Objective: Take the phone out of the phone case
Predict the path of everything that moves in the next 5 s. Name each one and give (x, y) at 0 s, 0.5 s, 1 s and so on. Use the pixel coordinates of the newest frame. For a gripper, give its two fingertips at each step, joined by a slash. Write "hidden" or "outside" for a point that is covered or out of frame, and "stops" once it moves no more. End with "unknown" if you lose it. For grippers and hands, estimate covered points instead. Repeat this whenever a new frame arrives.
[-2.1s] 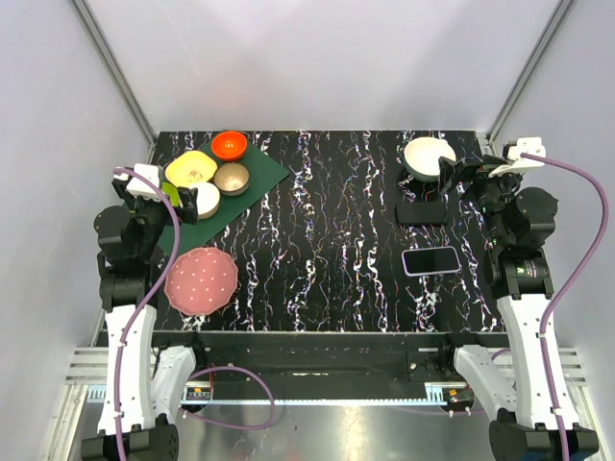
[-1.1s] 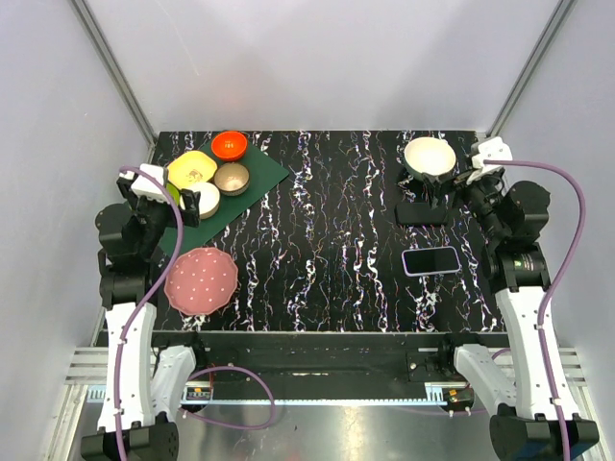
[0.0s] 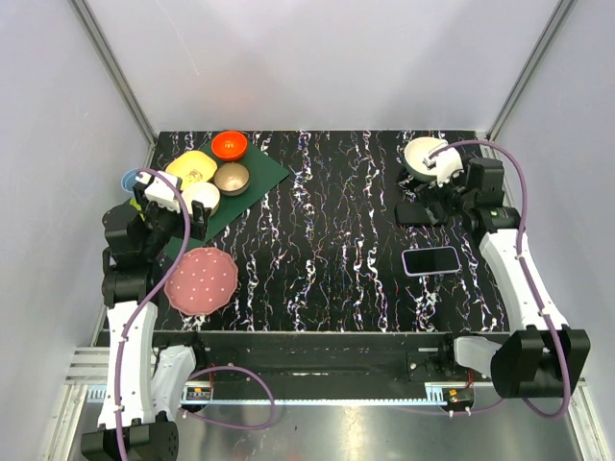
black phone in a dark case: (421, 213) (421, 213) (421, 213) (421, 213) (421, 213) (421, 213) (415, 213) (406, 214) (397, 214) (385, 216) (359, 219)
robot's left gripper: (173, 197)/(209, 208) (179, 198)/(214, 210) (182, 198)/(216, 211) stops
robot's right gripper: (428, 204)/(459, 184) (427, 211)/(456, 196) (430, 208)/(459, 202) (428, 210)/(454, 208) (427, 211)/(453, 212) (429, 207)/(455, 211) (419, 209)/(444, 212) (402, 213)/(429, 211) (396, 213)/(424, 209) (386, 217)/(411, 213) (361, 231)/(383, 223)

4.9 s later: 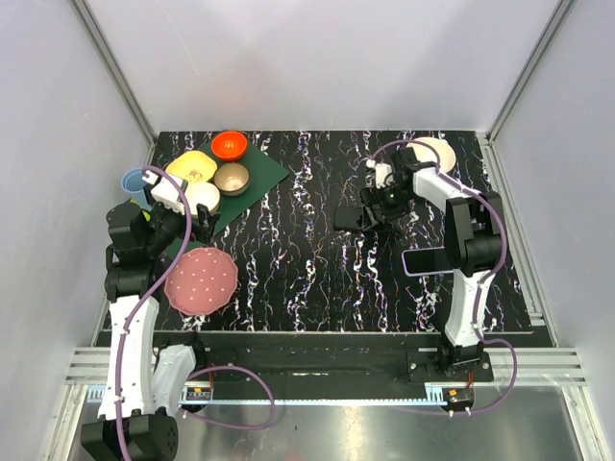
black phone in a dark case: (359, 219) (354, 220) (352, 220) (352, 220) (352, 220) (352, 220) (352, 220) (352, 220) (352, 220) (354, 224) (352, 229)
robot's right gripper: (364, 229)/(387, 222) (370, 229)/(390, 212) (370, 218)/(384, 193) (358, 228)/(364, 204) (355, 232)/(360, 208) (354, 228)/(359, 204) (355, 232)/(359, 208) (353, 232)/(358, 208) (353, 230)/(356, 212) (352, 231)/(357, 212) (356, 247)/(363, 227)

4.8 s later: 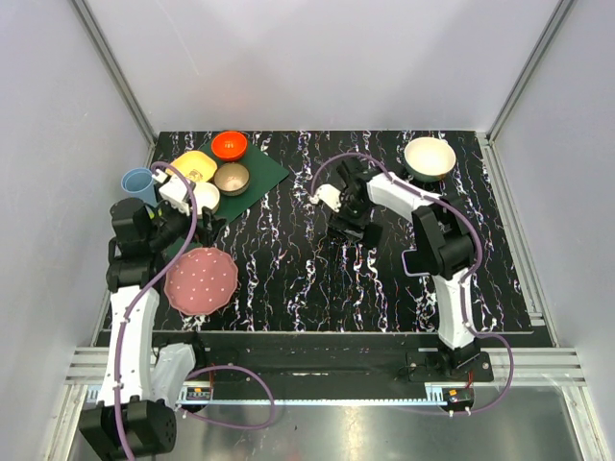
black phone in a dark case: (356, 230) (344, 228) (332, 226) (322, 226) (313, 224) (307, 220) (302, 218) stops
robot's left gripper: (195, 202)/(225, 218) (217, 199)/(242, 215) (247, 190)/(269, 205) (276, 196)/(292, 208) (291, 206)/(304, 216) (299, 213)/(309, 221) (304, 217)/(309, 222) (306, 219)/(309, 221) (307, 219)/(309, 221) (307, 217)/(308, 218) (301, 221)/(302, 222)
robot's right gripper: (354, 240)/(361, 220) (348, 241)/(357, 220) (330, 238)/(338, 213) (324, 236)/(333, 210) (315, 238)/(324, 211) (312, 237)/(321, 211) (310, 235)/(319, 208) (310, 232)/(319, 206) (310, 231)/(319, 205) (308, 230)/(320, 197) (311, 232)/(323, 196)

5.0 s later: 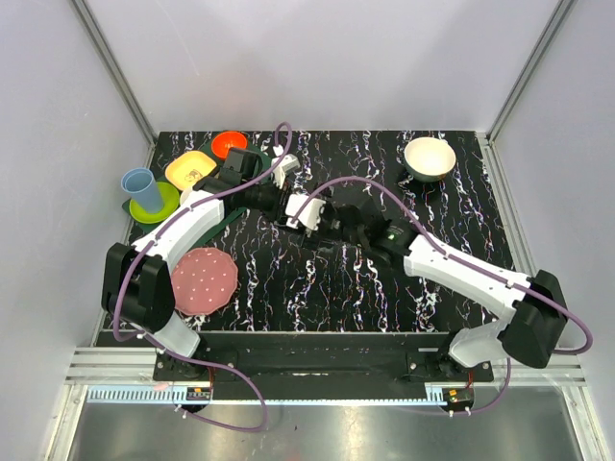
black phone in a dark case: (302, 215) (292, 203) (266, 187) (277, 199) (288, 203) (298, 207) (306, 209) (307, 207) (312, 216) stops
robot's left gripper: (301, 221)/(302, 222) (287, 206)/(288, 207) (257, 187)/(258, 189) (274, 201)/(275, 203) (284, 205)/(284, 207) (287, 208)/(288, 210) (296, 209)/(296, 211) (298, 208)/(298, 209) (305, 217)/(305, 218) stops
robot's right gripper: (312, 232)/(324, 196) (330, 228)/(345, 194) (346, 219)/(365, 186) (348, 222)/(366, 191) (344, 229)/(358, 197) (341, 229)/(352, 197) (335, 213)/(342, 188) (345, 200)/(350, 177) (342, 202)/(345, 192) stops

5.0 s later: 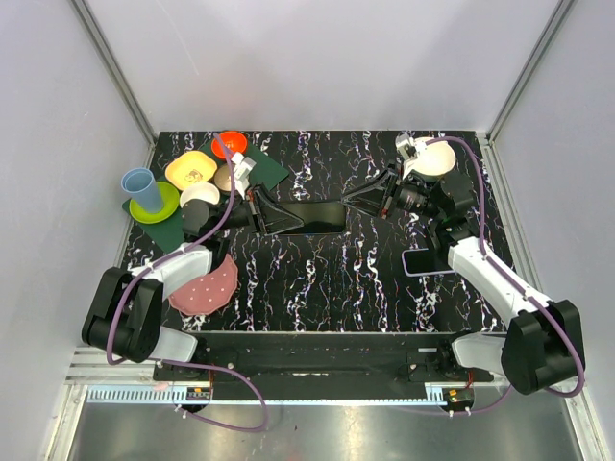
robot's right gripper: (342, 199)/(344, 194) (343, 198)/(344, 197) (344, 197)/(346, 193) (346, 203)/(351, 192) (346, 211)/(348, 199) (345, 205)/(347, 196) stops

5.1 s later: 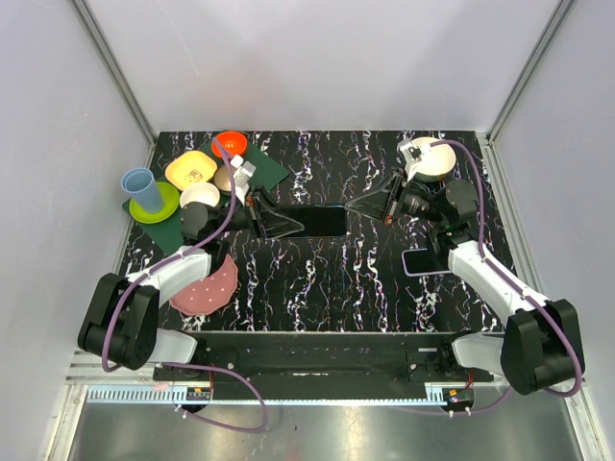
robot's right gripper: (345, 204)/(345, 203) (346, 200)/(346, 199) (351, 190)/(351, 190) (352, 192)/(353, 190) (351, 203)/(353, 196) (346, 219)/(347, 208) (347, 215)/(349, 203) (351, 222)/(350, 206) (348, 219)/(348, 208) (347, 214)/(347, 212) (347, 213)/(347, 212)

